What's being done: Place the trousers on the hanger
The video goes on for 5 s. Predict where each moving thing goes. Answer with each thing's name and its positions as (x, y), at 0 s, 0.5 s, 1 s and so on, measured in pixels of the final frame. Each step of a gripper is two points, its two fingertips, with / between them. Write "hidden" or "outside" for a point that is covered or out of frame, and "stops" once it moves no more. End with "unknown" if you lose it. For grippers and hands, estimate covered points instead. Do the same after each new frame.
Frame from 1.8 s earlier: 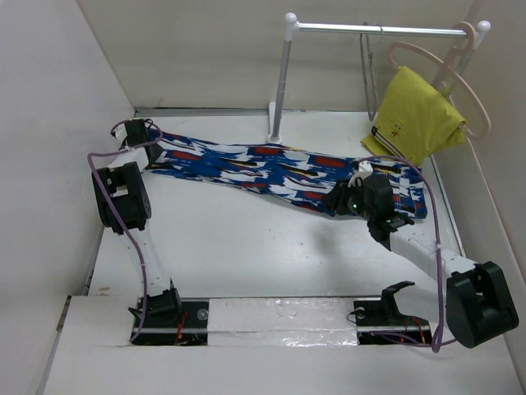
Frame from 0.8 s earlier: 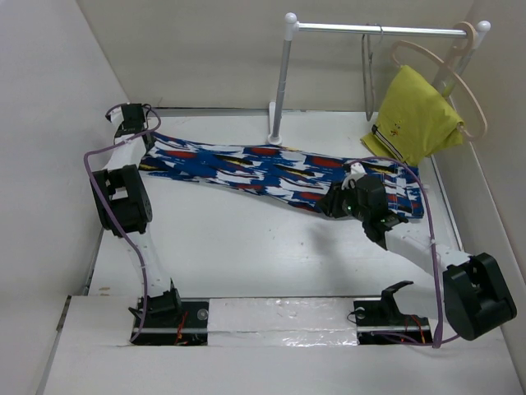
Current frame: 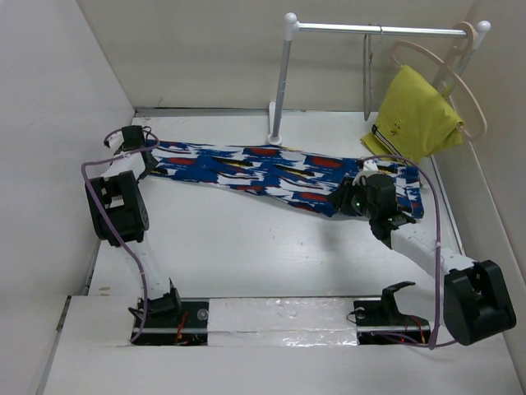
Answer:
blue patterned trousers: (293, 176) (293, 176) (293, 176) (293, 176) (293, 176) (293, 176) (295, 193) (298, 210) (296, 217) (283, 213) (277, 205)
robot's left gripper: (136, 181)/(148, 170) (148, 183)/(157, 172) (150, 179)/(157, 169) (153, 172)/(154, 171) (150, 170)/(151, 168) (149, 170)/(151, 168) (144, 184)/(145, 182) (135, 197)/(138, 192) (208, 165)/(209, 164) (284, 224)/(286, 224) (292, 226)/(294, 226)
robot's right gripper: (327, 196)/(330, 196) (328, 196)/(333, 196) (326, 199)/(331, 199) (331, 198)/(337, 198) (379, 204)/(393, 214) (405, 206)/(413, 224) (416, 206)/(416, 206) (444, 211)/(444, 211) (420, 198)/(420, 198) (376, 171)/(376, 171) (353, 146)/(353, 146)

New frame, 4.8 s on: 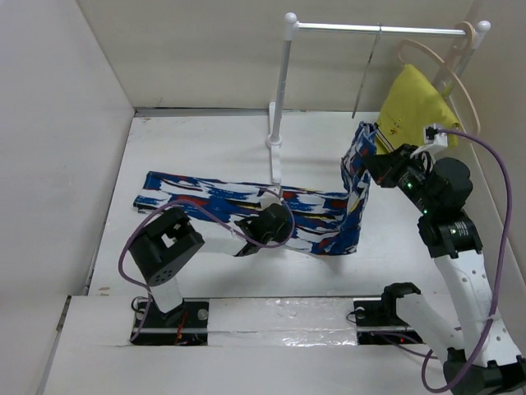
blue patterned trousers: (275, 210) (279, 198) (289, 194) (282, 198) (268, 205) (255, 210) (242, 216) stops
robot's left gripper: (288, 228)/(289, 228) (307, 229)/(308, 229) (328, 237)/(332, 237) (257, 181)/(262, 180) (193, 177)/(197, 175) (175, 181)/(180, 178) (237, 189)/(239, 188) (276, 193)/(278, 194) (277, 195)/(281, 195) (278, 194)/(282, 195) (275, 193)/(285, 195)
robot's right gripper: (362, 156)/(362, 156) (332, 129)/(332, 129) (321, 112)/(321, 112) (296, 108)/(296, 108) (194, 149)/(194, 149) (175, 208)/(189, 199) (282, 163)/(282, 163) (376, 65)/(402, 70) (345, 88)/(364, 91) (356, 91)/(361, 91) (365, 95)/(365, 95)

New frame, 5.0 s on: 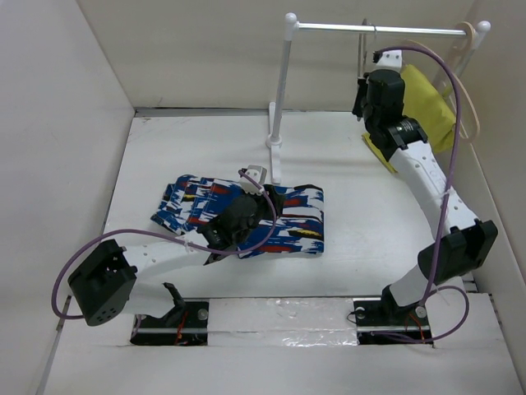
grey metal hanger: (363, 69) (379, 67) (364, 111) (343, 163) (338, 183) (338, 187) (338, 192) (338, 200) (336, 209) (325, 216) (322, 215)
robot's left gripper: (276, 193)/(285, 195) (274, 193)/(286, 195) (278, 193)/(285, 195) (313, 183)/(322, 185) (339, 191)/(350, 192) (345, 197)/(355, 196) (347, 202)/(350, 202) (335, 216)/(337, 216) (322, 225)/(324, 224) (317, 231)/(319, 230) (314, 229)/(316, 228)
robot's right gripper: (364, 95)/(364, 95) (386, 86)/(386, 86) (372, 134)/(372, 134) (351, 192)/(351, 192) (348, 205)/(348, 205) (347, 208)/(347, 208) (344, 215)/(344, 215) (338, 217)/(352, 217) (340, 216)/(340, 216) (325, 218)/(327, 218) (318, 224)/(321, 224)

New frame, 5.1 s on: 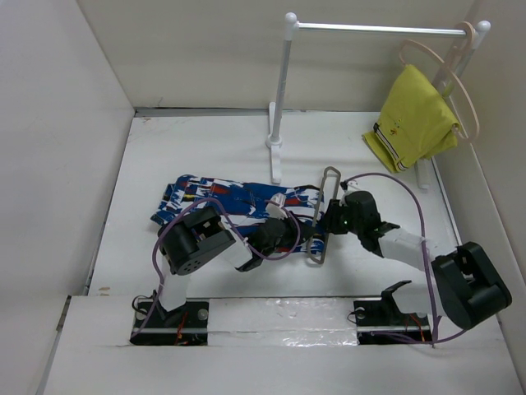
blue patterned trousers: (242, 216) (242, 216) (250, 215) (258, 214) (268, 214) (280, 213) (283, 218) (284, 223) (281, 226) (278, 226) (274, 220)
grey metal hanger: (321, 215) (321, 214) (319, 208) (316, 202) (311, 202) (295, 204) (286, 214) (282, 217) (282, 218) (284, 214) (285, 205)
robot's left gripper: (314, 229)/(316, 228) (314, 228)/(315, 228) (309, 219)/(311, 219) (306, 220)/(308, 219) (317, 223)/(319, 223) (286, 221)/(288, 220) (276, 227)/(278, 227) (271, 234)/(273, 233) (274, 231)/(276, 230) stops
robot's right gripper: (318, 222)/(323, 222) (317, 221)/(318, 221) (326, 212)/(326, 212) (334, 211)/(334, 211) (331, 207)/(331, 207) (360, 210)/(360, 210) (367, 212)/(367, 212) (367, 218)/(367, 218) (342, 196)/(342, 196) (279, 218)/(286, 217) (267, 220)/(271, 220)

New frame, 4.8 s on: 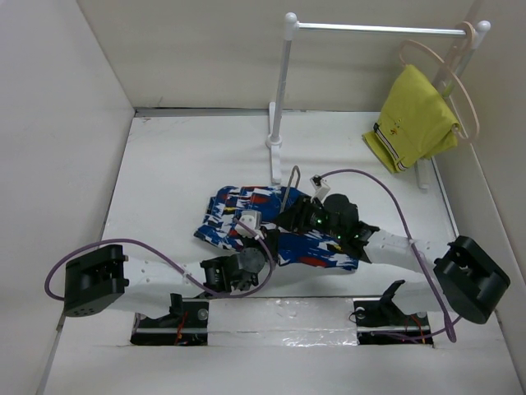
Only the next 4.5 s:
blue patterned trousers: (276, 227) (271, 213) (288, 188) (313, 155) (322, 117) (331, 99) (342, 100) (350, 107) (353, 101) (351, 102)
grey metal hanger: (286, 214) (285, 196) (302, 171) (324, 136) (332, 96) (341, 75) (352, 72) (360, 71) stops
robot's left gripper: (277, 229)/(279, 229) (277, 226)/(279, 226) (276, 194)/(287, 196) (263, 187)/(274, 189) (264, 209)/(273, 210) (265, 216)/(274, 217) (267, 219)/(277, 220) (265, 218)/(276, 219) (252, 209)/(269, 210) (233, 185)/(253, 183)
robot's right gripper: (271, 219)/(277, 219) (266, 217)/(266, 217) (278, 188)/(279, 188) (311, 137)/(311, 137) (321, 75)/(321, 76) (331, 61)/(331, 62) (341, 61)/(341, 62) (345, 61)/(344, 71) (353, 81)/(359, 94) (356, 120)/(370, 126)

